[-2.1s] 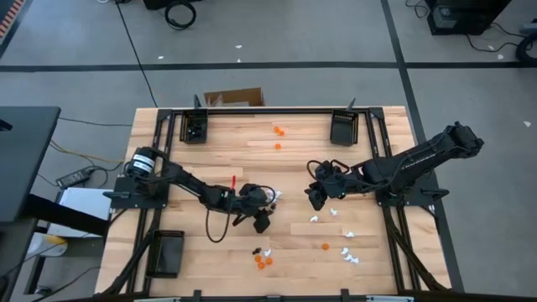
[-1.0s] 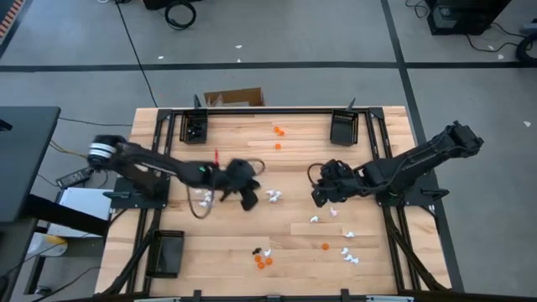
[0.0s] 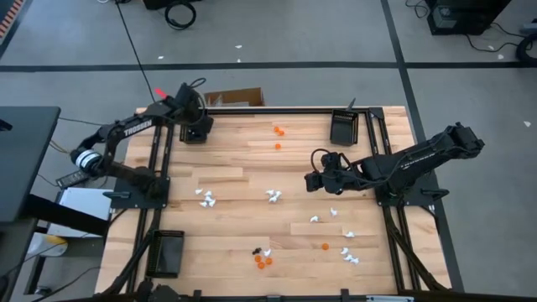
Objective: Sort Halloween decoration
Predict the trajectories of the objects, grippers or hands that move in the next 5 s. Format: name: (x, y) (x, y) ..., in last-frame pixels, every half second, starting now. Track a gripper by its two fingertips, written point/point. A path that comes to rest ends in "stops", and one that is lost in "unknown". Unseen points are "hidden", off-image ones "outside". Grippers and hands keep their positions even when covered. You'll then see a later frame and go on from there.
black bat decoration: (257, 251) (257, 251) (257, 251) (257, 251) (257, 251) (256, 250) (254, 247) (252, 240) (252, 240) (252, 240) hidden
robot's left gripper: (194, 119)/(202, 122) (232, 136)/(238, 140) (254, 187)/(254, 196) (255, 239)/(253, 250) (258, 246)/(257, 256) (254, 245)/(254, 251) (255, 245)/(255, 246) (252, 208)/(252, 209) (250, 232)/(246, 241) (255, 238)/(250, 245) (250, 226)/(249, 228)
robot's right gripper: (305, 178)/(311, 177) (320, 172)/(327, 173) (318, 166)/(325, 165) (318, 171)/(324, 168) (320, 173)/(325, 169) (320, 178)/(326, 174) (323, 178)/(328, 174) (322, 175)/(328, 172) (321, 174)/(327, 172) (319, 178)/(326, 175) (318, 178)/(325, 175)

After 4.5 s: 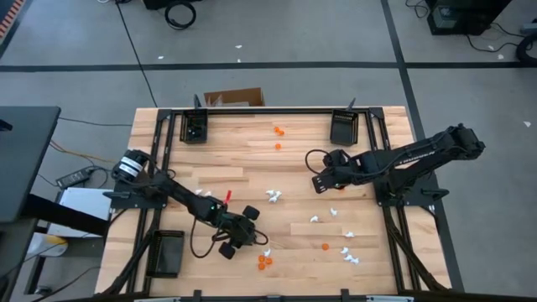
robot's left gripper: (255, 238)/(250, 245) (250, 226)/(249, 228) (231, 164)/(232, 166) (201, 133)/(203, 135) (191, 128)/(199, 132) (204, 137)/(212, 140) (238, 147)/(242, 150) (232, 156)/(234, 160) (219, 184)/(220, 189) (204, 192)/(207, 196) (209, 197)/(211, 202)
robot's right gripper: (319, 178)/(326, 175) (318, 178)/(325, 175) (317, 171)/(324, 169) (317, 167)/(323, 166) (314, 163)/(320, 163) (312, 169)/(319, 167) (316, 169)/(322, 167) (304, 171)/(309, 171) (306, 172)/(311, 173) (294, 191)/(299, 192) (294, 197)/(300, 197)

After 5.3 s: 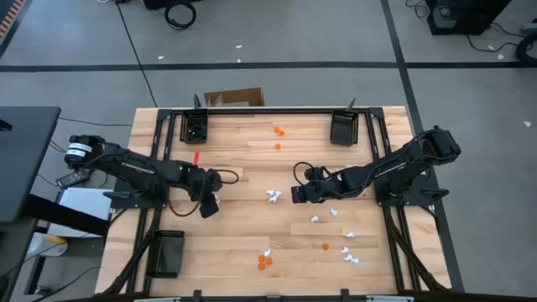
robot's left gripper: (212, 197)/(214, 202) (214, 196)/(216, 201) (211, 190)/(214, 195) (196, 191)/(199, 196) (190, 189)/(194, 194) (183, 193)/(187, 198) (172, 193)/(174, 199) (175, 190)/(177, 195) (170, 191)/(171, 196) (170, 193)/(171, 198) (185, 207)/(186, 209)
robot's right gripper: (294, 196)/(299, 196) (294, 196)/(299, 196) (291, 194)/(296, 193) (291, 193)/(296, 192) (290, 187)/(295, 186) stops

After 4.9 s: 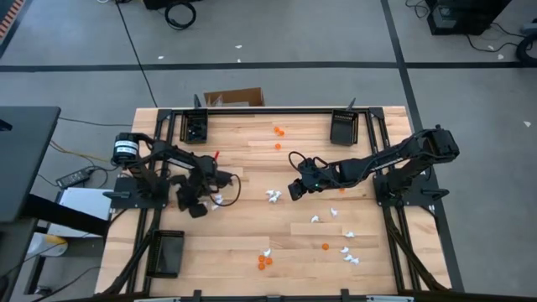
white ghost decoration: (204, 204) hidden hidden hidden hidden hidden hidden (168, 245) stops
robot's left gripper: (180, 209)/(181, 211) (204, 204)/(205, 207) (202, 204)/(203, 214) (203, 202)/(203, 206) (197, 207)/(197, 210) (163, 237)/(164, 239) (163, 241)/(167, 246) (175, 235)/(179, 239) (211, 212)/(214, 217) (213, 199)/(215, 204) (215, 201)/(217, 206)
robot's right gripper: (289, 187)/(293, 184) (289, 190)/(294, 187) (290, 191)/(295, 188) (290, 190)/(295, 188) (290, 190)/(295, 187) (290, 191)/(295, 189) (290, 191)/(295, 188) (290, 195)/(295, 192) (291, 196)/(295, 193) (292, 203)/(296, 200) (292, 204)/(297, 201)

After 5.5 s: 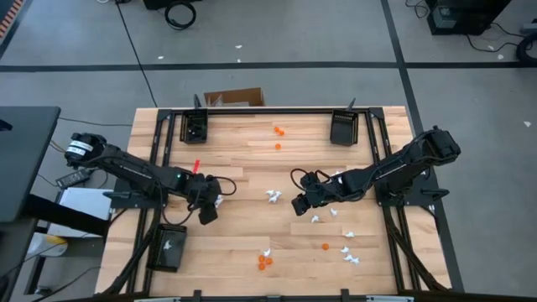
white ghost decoration: (214, 207) (214, 206) (213, 205) hidden hidden (177, 251) stops
robot's left gripper: (212, 200)/(215, 209) (213, 204)/(215, 212) (213, 205)/(214, 208) (186, 219)/(187, 223) (169, 238)/(169, 244) (190, 217)/(192, 229) (217, 190)/(217, 202) stops

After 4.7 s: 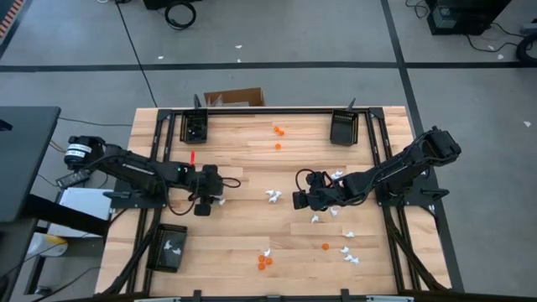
white ghost decoration: (218, 196) (218, 196) hidden hidden hidden (202, 205) hidden hidden hidden (178, 241) (182, 237)
robot's left gripper: (220, 193)/(219, 200) (219, 193)/(218, 200) (223, 197)/(223, 200) (221, 198)/(221, 199) (204, 209)/(204, 210) (200, 197)/(201, 209) (203, 200)/(204, 208) (200, 204)/(200, 207) (179, 231)/(179, 234) (178, 232)/(180, 241) (213, 200)/(217, 211)

